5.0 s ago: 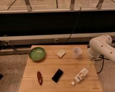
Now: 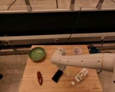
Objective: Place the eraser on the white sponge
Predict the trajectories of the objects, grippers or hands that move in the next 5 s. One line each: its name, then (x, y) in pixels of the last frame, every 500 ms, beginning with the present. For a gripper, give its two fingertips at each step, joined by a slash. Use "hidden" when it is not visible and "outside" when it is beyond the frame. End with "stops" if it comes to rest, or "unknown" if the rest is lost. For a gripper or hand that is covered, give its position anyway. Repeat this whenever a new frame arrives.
robot's right gripper: (67, 73)/(57, 66) (66, 74)/(56, 68) (65, 76)/(54, 69) (65, 76)/(54, 70) (65, 76)/(54, 70) stops

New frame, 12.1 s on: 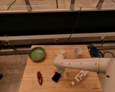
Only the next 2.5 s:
black rectangular eraser: (57, 76) (58, 76) (58, 76) (58, 74) (59, 72) (60, 70)
robot's right gripper: (64, 77)/(54, 70) (61, 76)/(56, 73) (59, 74)/(58, 74) (59, 72)/(58, 71) (60, 70)/(59, 69) (63, 68)/(62, 68)

